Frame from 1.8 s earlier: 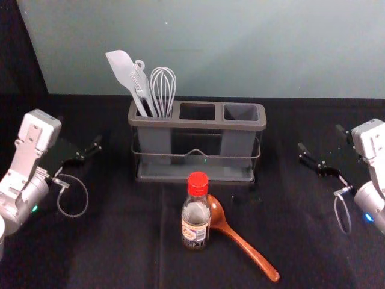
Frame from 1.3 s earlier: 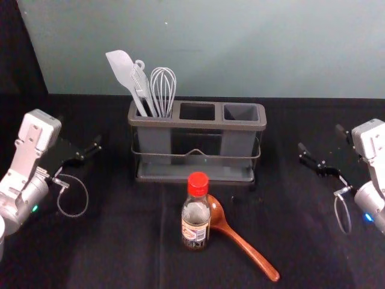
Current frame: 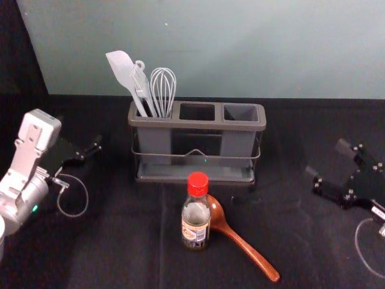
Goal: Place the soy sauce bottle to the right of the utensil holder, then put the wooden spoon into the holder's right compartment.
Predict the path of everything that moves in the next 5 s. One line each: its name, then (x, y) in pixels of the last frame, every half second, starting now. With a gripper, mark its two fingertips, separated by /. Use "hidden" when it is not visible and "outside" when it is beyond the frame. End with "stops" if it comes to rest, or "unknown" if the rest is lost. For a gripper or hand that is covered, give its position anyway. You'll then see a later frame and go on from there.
soy sauce bottle with red cap: (196, 214) (196, 214) (196, 214) (196, 214) (196, 214) (196, 214) (196, 214) (196, 213) (198, 210) (220, 199) (257, 184)
robot's right gripper: (306, 173)/(336, 146) (266, 210)/(286, 174) (227, 214)/(245, 175) (205, 213)/(222, 173) (191, 208)/(208, 170) (184, 203)/(202, 165) (184, 203)/(202, 165) (187, 196)/(198, 171) (189, 191)/(196, 176) (197, 180)/(204, 165) (250, 161)/(258, 146)

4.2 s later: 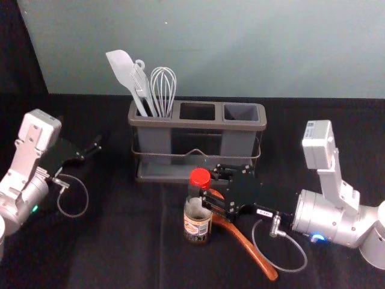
soy sauce bottle with red cap: (199, 208) (235, 193) (272, 178) (308, 163) (294, 153) (282, 145) stops
robot's right gripper: (190, 190)/(197, 174) (211, 172)/(219, 156) (284, 153)/(294, 140) (310, 140)/(320, 130) (296, 130)/(306, 120) (281, 120)/(291, 111) (280, 120)/(290, 112) (280, 121)/(290, 113) (277, 123)/(292, 111) (273, 127)/(298, 107) (273, 127)/(298, 107)

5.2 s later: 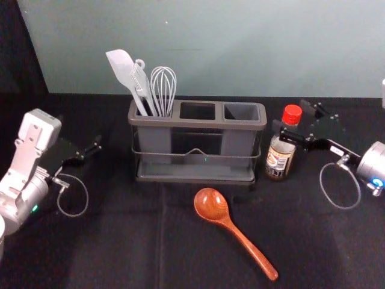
robot's right gripper: (274, 126)/(300, 106) (291, 111)/(320, 87) (245, 171)/(270, 136) (204, 217)/(228, 186) (200, 225)/(225, 198) (199, 224)/(225, 199) (198, 219)/(224, 195) (196, 220)/(222, 196) (195, 221)/(220, 196) stops

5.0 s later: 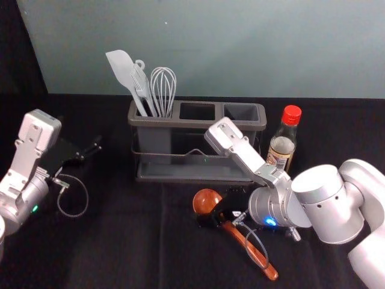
wooden spoon: (232, 229) (232, 229) (232, 229) (233, 217) (243, 183) (250, 140) (251, 99) (241, 51) (230, 39) (225, 40) (224, 48)
robot's right gripper: (197, 219)/(218, 198) (197, 219)/(218, 198) (197, 219)/(218, 198) (195, 211)/(217, 189) (204, 171)/(229, 147) (223, 117)/(253, 94) (217, 73)/(250, 51) (211, 27)/(244, 6) (198, 16)/outside (194, 20)/outside (193, 30)/(223, 9)

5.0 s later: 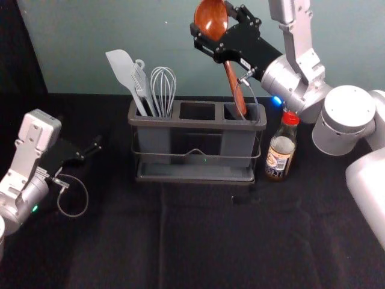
wooden spoon: (224, 48) (228, 63) (231, 79) (233, 92) (232, 97) (232, 99) (232, 99) (233, 111) stops
robot's right gripper: (193, 30)/(223, 9) (198, 46)/(227, 27) (204, 64)/(232, 45) (206, 75)/(233, 57) (207, 79)/(234, 61) (206, 82)/(233, 64) (206, 81)/(234, 63) (204, 83)/(236, 61) (204, 83)/(236, 61) (210, 79)/(243, 57) (230, 80)/(265, 56)

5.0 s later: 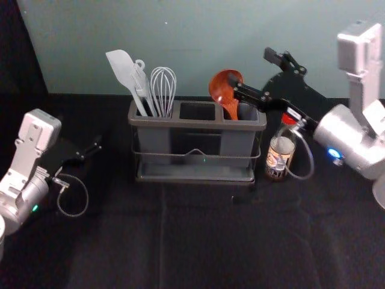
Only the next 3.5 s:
robot's right gripper: (230, 80)/(265, 56) (261, 112)/(297, 88) (276, 159)/(314, 139) (286, 169)/(328, 154) (286, 173)/(326, 161) stops

